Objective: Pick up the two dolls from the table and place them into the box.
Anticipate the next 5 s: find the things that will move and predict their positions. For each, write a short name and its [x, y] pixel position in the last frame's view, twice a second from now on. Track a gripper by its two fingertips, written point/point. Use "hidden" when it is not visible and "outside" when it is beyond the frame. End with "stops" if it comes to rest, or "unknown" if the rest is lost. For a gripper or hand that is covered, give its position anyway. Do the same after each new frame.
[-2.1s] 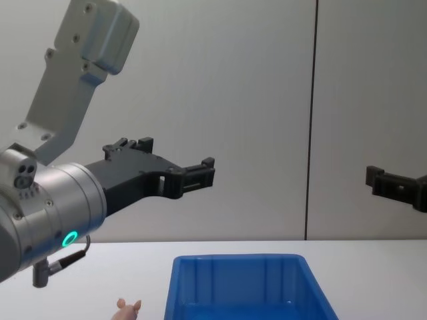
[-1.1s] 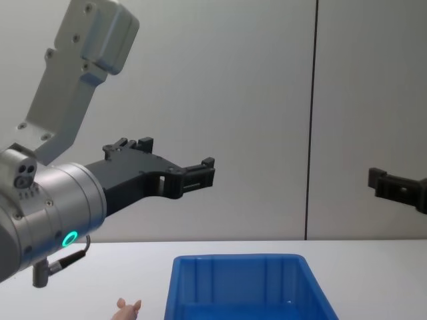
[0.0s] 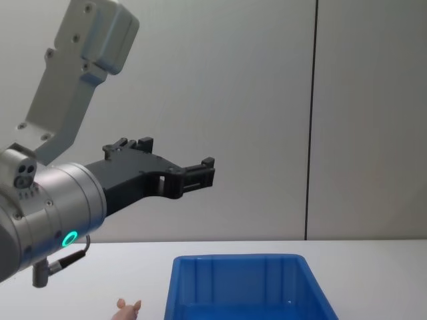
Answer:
brown toy lion: hidden hidden hidden hidden hidden hidden [426, 202] [388, 172] [319, 177] [278, 246] [268, 319]
right gripper: outside outside outside outside outside outside outside [387, 199]/[407, 189] [331, 210]/[350, 202] [276, 237]/[299, 227] [262, 247]/[297, 230]

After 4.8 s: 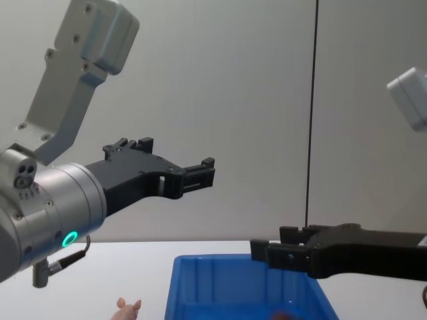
brown toy lion: [282, 319] [254, 319] stops
blue rounded toy: hidden hidden hidden hidden hidden hidden hidden hidden [359, 271] [311, 235] [276, 251]
right gripper: [257, 250]/[286, 235] [278, 249]/[320, 228] [332, 273]/[373, 251] [366, 306]/[403, 283] [383, 314]/[411, 304] [390, 318]/[412, 313] [382, 313]/[405, 305] [374, 309]/[398, 297] [352, 278]/[376, 265] [304, 240]/[329, 228] [266, 256]/[297, 236]

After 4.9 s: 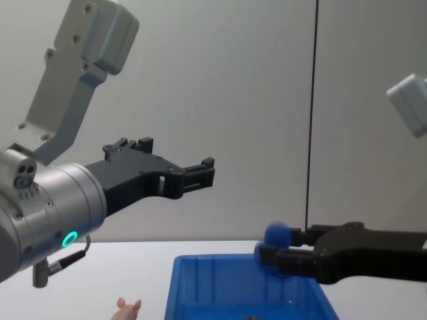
pink toy pig: [123, 319] [123, 319] [123, 319] [123, 319] [123, 319] [123, 319] [123, 319] [123, 319] [123, 319] [122, 319] [111, 316]
left gripper: [147, 145]/[209, 167] [147, 145]/[209, 167] [147, 145]/[209, 167] [130, 158]/[193, 181] [91, 203]/[158, 225] [68, 266]/[137, 287] [66, 308]/[135, 316] outside outside outside outside
right gripper: [266, 255]/[294, 237] [270, 261]/[309, 232] [322, 259]/[359, 232] [352, 259]/[389, 232] [361, 260]/[398, 232] [364, 260]/[401, 233] stops

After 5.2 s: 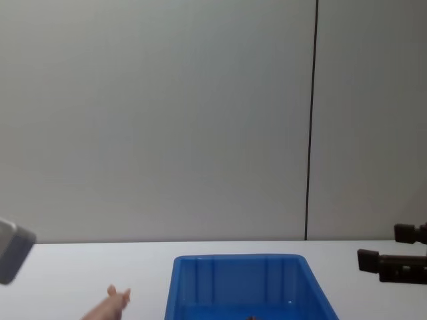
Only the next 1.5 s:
pink toy pig: [105, 313] [101, 234] [155, 189] [204, 188]
left gripper: outside [77, 253]/[105, 261] [131, 206]/[158, 216] [180, 204]/[207, 214]

